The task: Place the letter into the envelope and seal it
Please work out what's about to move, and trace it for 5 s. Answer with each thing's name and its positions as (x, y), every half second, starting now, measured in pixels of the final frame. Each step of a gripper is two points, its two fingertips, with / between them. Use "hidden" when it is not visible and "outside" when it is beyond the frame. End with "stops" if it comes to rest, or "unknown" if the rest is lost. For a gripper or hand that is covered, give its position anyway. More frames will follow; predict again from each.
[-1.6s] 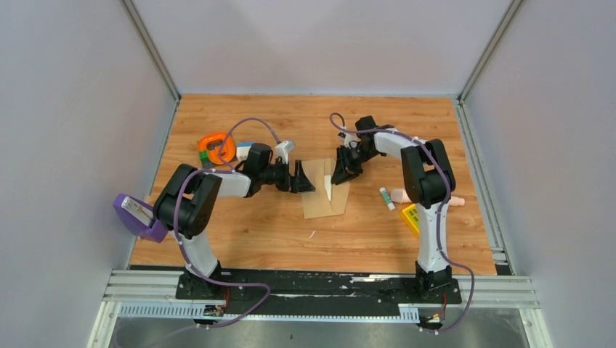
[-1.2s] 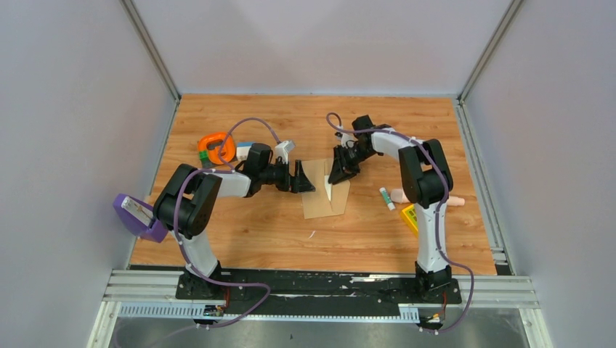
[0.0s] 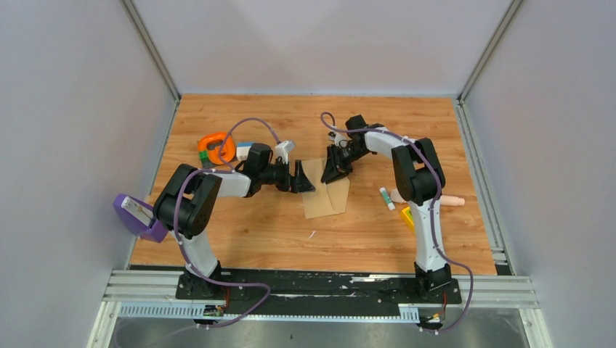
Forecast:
green and white glue stick: (387, 198) (387, 198) (387, 198) (387, 198) (387, 198) (387, 198) (387, 199) (378, 196) (377, 150) (375, 135) (372, 139)
white glue cap: (391, 207) (391, 207) (391, 207) (391, 207) (391, 207) (392, 207) (392, 207) (382, 203) (379, 159) (374, 147) (369, 151)
robot's left gripper: (301, 186)/(315, 189) (301, 186)/(315, 189) (301, 186)/(315, 189) (298, 183)/(313, 187) (295, 165)/(310, 175) (294, 166)/(309, 176) (294, 166)/(309, 177) (294, 166)/(309, 177) (297, 141)/(311, 157) (324, 130)/(331, 135) (351, 150)/(354, 153)
robot's right gripper: (322, 181)/(325, 182) (324, 180)/(327, 180) (347, 159)/(351, 160) (365, 170)/(372, 169) (377, 182)/(385, 180) (377, 195)/(385, 191) (379, 199)/(385, 195) (374, 198)/(378, 196) (369, 138)/(372, 138) (367, 128)/(368, 129) (371, 130)/(371, 131)

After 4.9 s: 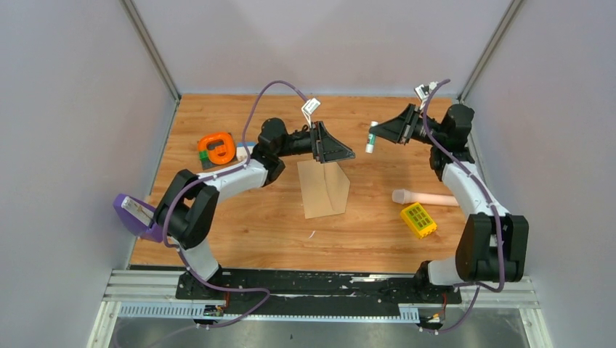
green and white glue stick: (372, 137) (365, 144) (359, 147) (359, 149) (355, 157) (344, 172) (334, 181) (333, 184) (334, 183) (339, 174) (347, 156)
white glue cap: (369, 150) (364, 157) (357, 160) (358, 161) (359, 162) hidden hidden hidden hidden hidden (336, 157)
robot's left gripper: (351, 150)/(354, 153) (355, 153)/(357, 156) (361, 159)/(362, 163) (364, 161)/(364, 162) (361, 172)/(361, 172) (334, 185)/(335, 187) (324, 188)/(325, 192) (324, 189)/(324, 193) (322, 188)/(323, 195) (319, 168)/(323, 194) (323, 145)/(325, 169)
robot's right gripper: (370, 129)/(371, 129) (369, 133)/(370, 132) (358, 138)/(359, 138) (357, 140)/(357, 140) (359, 133)/(363, 130) (357, 161)/(363, 156) (341, 174)/(345, 176) (331, 184)/(334, 185) (331, 184)/(333, 184) (345, 168)/(346, 169) (351, 154)/(351, 156)

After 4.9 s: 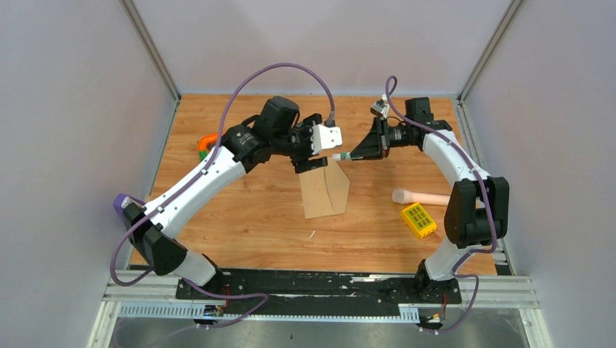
green and white glue stick: (347, 156) hidden (354, 160) (357, 165) (357, 167) (357, 167) (357, 167) (360, 166) (364, 164) (367, 163) (368, 162)
white glue cap: (336, 157) hidden (345, 160) (347, 166) (348, 169) (348, 169) (347, 168) (347, 169) (344, 169) (341, 169) hidden
robot's left gripper: (319, 139)/(323, 165) (331, 160)/(332, 177) (328, 152)/(334, 166) (348, 165)/(350, 174) (348, 170)/(350, 177) (349, 172)/(350, 176) (350, 175)/(350, 175) (350, 174)/(350, 175) (344, 174)/(345, 175) (334, 171)/(334, 173) (303, 167)/(304, 169)
robot's right gripper: (351, 154)/(352, 156) (351, 158)/(351, 160) (359, 157)/(358, 159) (361, 163)/(360, 164) (363, 163)/(362, 165) (362, 164)/(361, 166) (360, 165)/(359, 166) (362, 165)/(361, 166) (371, 161)/(370, 162) stops

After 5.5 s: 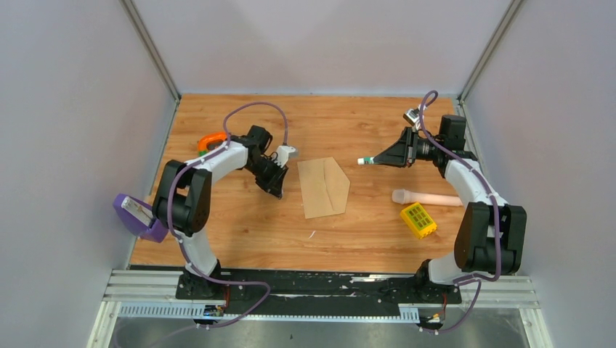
green and white glue stick: (370, 161) (370, 161) (370, 161) (370, 161) (370, 161) (371, 160) (365, 166) (357, 174) (350, 182) stops
robot's left gripper: (279, 195)/(280, 197) (265, 192)/(267, 194) (258, 190)/(262, 195) (255, 189)/(265, 200) (244, 153)/(260, 173) (276, 114)/(293, 137) (341, 159)/(342, 183) (352, 180)/(351, 202) (346, 174)/(349, 194) (344, 178)/(347, 195) (347, 187)/(348, 193)
robot's right gripper: (374, 158)/(374, 159) (374, 159)/(374, 160) (374, 159)/(374, 160) (374, 158)/(374, 160) (375, 158)/(375, 159) (375, 157)/(375, 158) (351, 176)/(351, 176) (348, 180)/(349, 180) stops

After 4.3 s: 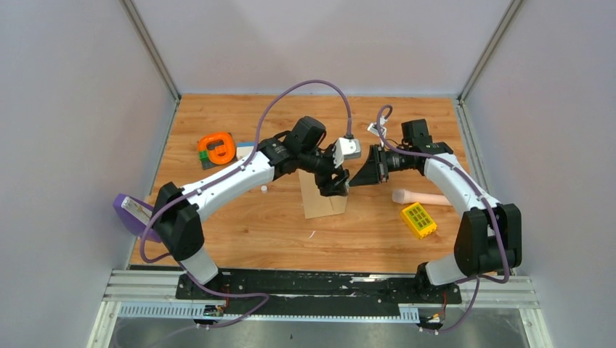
robot's left gripper: (344, 175)/(348, 194) (346, 183)/(348, 194) (347, 188)/(348, 193) (343, 180)/(344, 184) (345, 182)/(346, 187) (346, 185)/(348, 190) (351, 191)/(352, 196) (357, 211)/(356, 214) (350, 195)/(351, 199) stops
robot's right gripper: (349, 183)/(350, 182) (349, 184)/(349, 183) (349, 183)/(350, 181) (364, 169)/(366, 171) (359, 174)/(360, 178) (358, 176)/(358, 178) (361, 178)/(362, 179) (365, 174)/(366, 170) (364, 174)/(367, 172) (360, 181)/(364, 182) (357, 183)/(357, 184)

